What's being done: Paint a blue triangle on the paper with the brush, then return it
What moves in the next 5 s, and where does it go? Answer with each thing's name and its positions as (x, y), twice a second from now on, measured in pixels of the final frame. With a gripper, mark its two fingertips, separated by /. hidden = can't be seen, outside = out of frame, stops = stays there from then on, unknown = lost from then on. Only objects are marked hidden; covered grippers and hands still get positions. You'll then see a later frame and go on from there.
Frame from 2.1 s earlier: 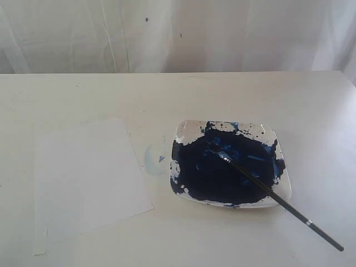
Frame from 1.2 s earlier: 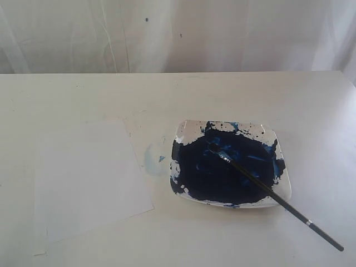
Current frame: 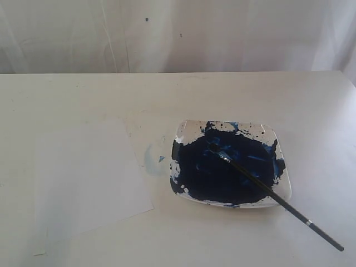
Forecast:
black paintbrush: (276, 197) (276, 197) (276, 197) (276, 197) (276, 197) (276, 196) (277, 196) (283, 185) (288, 172) (289, 167) (289, 167)
robot's left gripper: outside outside outside (82, 116)/(84, 117) (0, 148)/(2, 150) (80, 193)/(81, 195) (83, 197)/(83, 199) (82, 201)/(83, 202) (82, 201)/(83, 203) (82, 201)/(83, 203) (83, 196)/(84, 198)
robot's right gripper: outside outside (328, 161)/(328, 161) (275, 172)/(275, 172) (282, 178)/(282, 178) (279, 177)/(279, 177) (286, 243)/(286, 243) (322, 213)/(322, 213) (315, 193)/(315, 193) (317, 182)/(317, 182) (300, 156)/(300, 156)

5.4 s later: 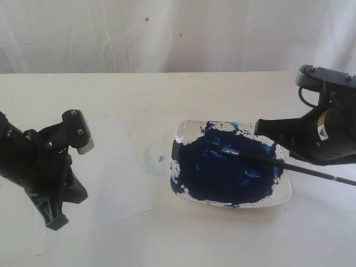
robot's left gripper: (83, 197)/(84, 198) (84, 202)/(85, 204) (85, 205)/(86, 207) (85, 207)/(86, 208) (85, 207)/(86, 209) (85, 207)/(86, 209) (85, 207)/(86, 209) (85, 207)/(86, 209) (85, 207)/(86, 209) (88, 206)/(89, 208) (88, 206)/(89, 208)
robot's right gripper: (293, 150)/(293, 150) (303, 153)/(303, 153) (281, 119)/(303, 148) (288, 129)/(301, 160) (294, 151)/(305, 182) (304, 150)/(314, 181) (297, 158)/(306, 188) (299, 160)/(307, 189) (296, 167)/(301, 189) (297, 168)/(300, 188) (302, 165)/(304, 184)

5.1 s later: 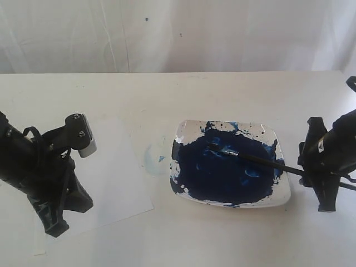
black paintbrush: (289, 169) (289, 169) (289, 169) (289, 168) (286, 169) (283, 157) (271, 103) (249, 70) (230, 70) (227, 83) (224, 92)
robot's right gripper: (302, 164)/(304, 183) (302, 163)/(304, 182) (302, 163)/(304, 182) (302, 165)/(304, 179) (303, 167)/(304, 178) (304, 170)/(305, 176) (291, 84)/(295, 89) (244, 39)/(250, 39) (224, 58)/(229, 56) (218, 75)/(223, 72) (216, 82)/(221, 79)

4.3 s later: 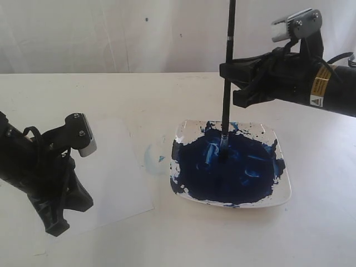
black paintbrush: (228, 78) (224, 91) (223, 93) (218, 63) (159, 42) (104, 65) (80, 84) (67, 96) (69, 96) (70, 98) (77, 96)
robot's left gripper: (89, 205)/(89, 207) (89, 204)/(90, 206) (89, 203)/(90, 205) (43, 181)/(44, 182) (48, 138)/(50, 138) (52, 155)/(53, 155) (51, 156)/(52, 157) (52, 161)/(53, 161) stops
robot's right gripper: (221, 68)/(226, 65) (217, 80)/(222, 77) (216, 82)/(220, 79) (215, 49)/(220, 45) (145, 19)/(151, 15) (88, 58)/(94, 54) (69, 72)/(75, 68) (58, 83)/(64, 78) (58, 91)/(64, 87) (60, 90)/(66, 86) (72, 84)/(78, 80)

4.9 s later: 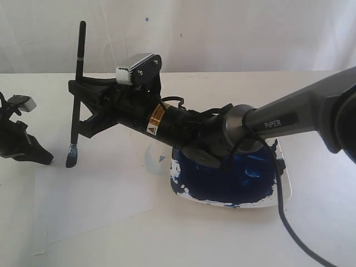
black paintbrush: (77, 94) (74, 102) (78, 104) (91, 100) (106, 95) (111, 81) (87, 75) (61, 91) (65, 102) (67, 108) (75, 109)
robot's right gripper: (69, 84)/(75, 80) (69, 85)/(75, 82) (70, 93)/(76, 91) (81, 87)/(87, 85) (102, 82)/(107, 80) (110, 73)/(115, 71) (73, 70)/(80, 67) (55, 85)/(63, 83) (57, 93)/(65, 91) (59, 96)/(66, 94) (67, 98)/(75, 96)

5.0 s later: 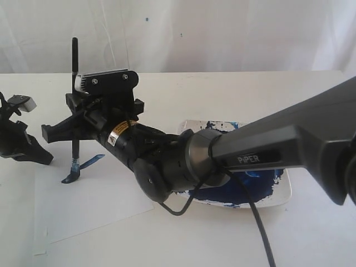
black paintbrush: (75, 109) (90, 106) (105, 102) (111, 91) (108, 83) (97, 86) (98, 90) (104, 93) (110, 96) (114, 97) (118, 96)
robot's right gripper: (67, 98)/(75, 96) (82, 95)/(89, 94) (100, 91)/(108, 89) (104, 85)/(112, 84) (92, 68)/(100, 67) (91, 76)/(98, 75) (91, 81)/(99, 79) (99, 84)/(106, 83) (100, 86)/(107, 85) (109, 88)/(117, 87) (113, 86)/(121, 85)

